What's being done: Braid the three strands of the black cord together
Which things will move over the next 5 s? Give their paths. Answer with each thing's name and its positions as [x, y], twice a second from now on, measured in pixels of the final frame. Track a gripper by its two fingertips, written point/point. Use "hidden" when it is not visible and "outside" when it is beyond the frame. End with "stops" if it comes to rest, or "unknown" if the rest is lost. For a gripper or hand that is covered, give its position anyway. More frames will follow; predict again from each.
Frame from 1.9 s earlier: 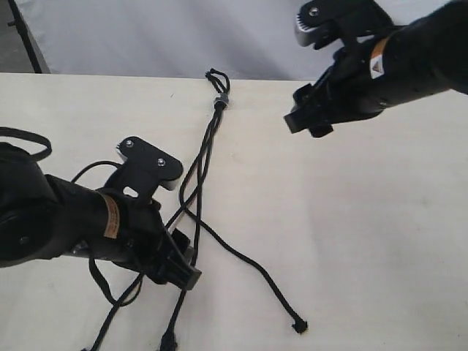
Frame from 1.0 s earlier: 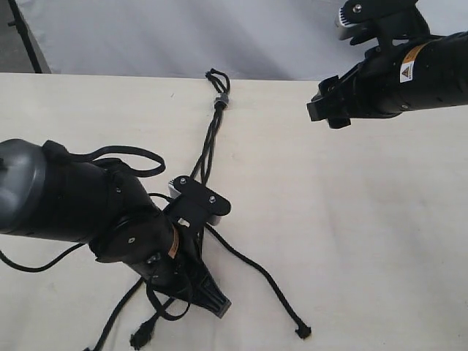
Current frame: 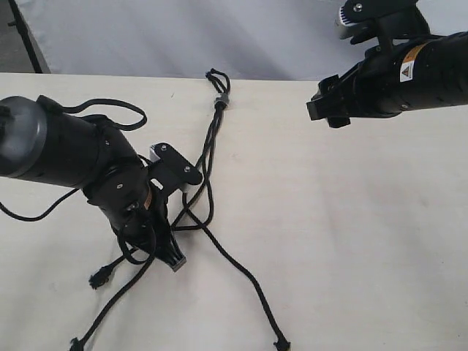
black three-strand cord: [193, 216] [210, 218] [206, 217] [203, 216] [203, 216] [203, 216] [205, 216] [207, 214] [206, 210] [203, 214] [204, 217]
robot's left gripper: [153, 242]/[154, 243] [198, 275]/[199, 277] [161, 238]/[162, 239] [140, 227]/[173, 254] [74, 168]/[115, 186] [58, 162]/[99, 178] stops
robot's right gripper: [316, 105]/[364, 88] [314, 102]/[362, 84] [314, 102]/[362, 84] [313, 101]/[362, 86] [226, 176]/[272, 153] [157, 303]/[200, 263] [168, 308]/[194, 284] [198, 255]/[198, 253] [226, 243]/[227, 242] [208, 283]/[208, 281] [203, 258]/[203, 256]

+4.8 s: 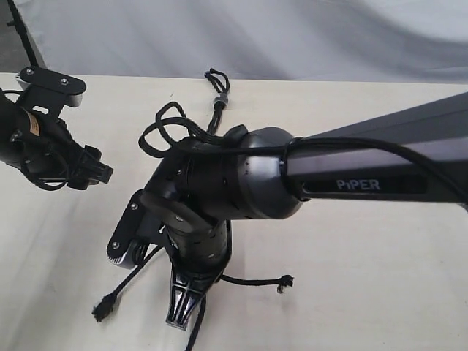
black three-strand cord: [203, 215] [204, 219] [205, 221] [205, 222] [205, 222] [205, 222] [205, 222] [204, 222] [203, 222] [200, 224] [197, 226]
robot's left gripper: [60, 159]/[101, 176] [59, 160]/[101, 176] [59, 160]/[101, 177] [59, 161]/[101, 177] [70, 184]/[113, 198] [172, 230]/[208, 263] [212, 287]/[212, 288] [209, 319]/[209, 319] [190, 327]/[190, 327] [156, 293]/[156, 294] [160, 267]/[160, 267]
robot's right gripper: [202, 276]/[203, 274] [213, 277]/[213, 275] [190, 309]/[190, 308] [218, 293]/[219, 290] [214, 156]/[253, 119] [291, 123]/[335, 100] [286, 116]/[330, 92] [286, 116]/[330, 92] [285, 115]/[330, 91] stops

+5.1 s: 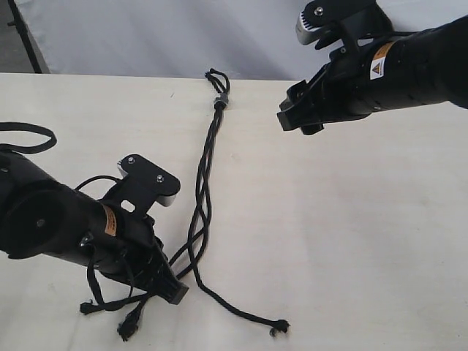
black three-strand cord: [197, 227] [197, 227] [195, 226] [185, 226] [182, 227] [184, 227] [193, 228] [190, 230] stops
robot's left gripper: [163, 264]/[163, 264] [175, 271]/[175, 271] [175, 271]/[176, 271] [139, 266]/[139, 266] [129, 261]/[129, 261] [139, 266]/[140, 266] [149, 279]/[149, 279] [141, 271]/[143, 273] [134, 248]/[154, 271] [145, 286]/[163, 311] [157, 303]/[159, 305]

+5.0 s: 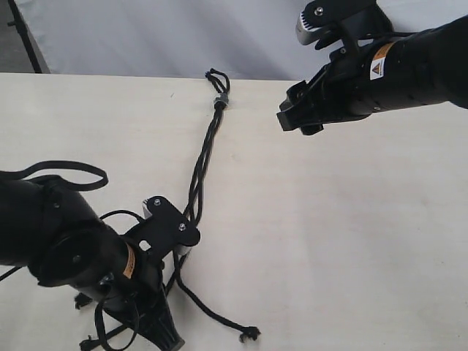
black three-strand cord: [187, 228] [192, 222] [200, 218] [203, 220] [205, 223] stops
robot's left gripper: [157, 303]/[159, 305] [151, 248]/[152, 250] [168, 251]/[168, 252] [189, 312]/[189, 314] [179, 291]/[185, 306] [149, 208]/[168, 236] [108, 138]/[109, 138] [85, 115]/[85, 116] outside outside outside

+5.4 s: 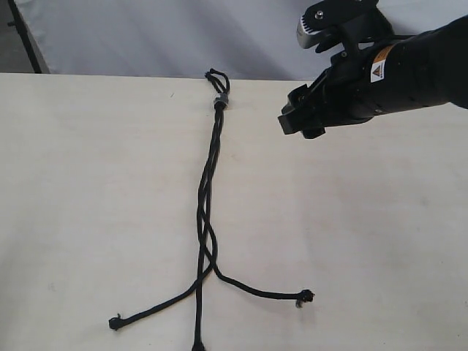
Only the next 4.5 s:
robot's right gripper: [286, 117]/[331, 94] [289, 123]/[334, 102] [331, 210]/[382, 189] [430, 207]/outside outside outside stops

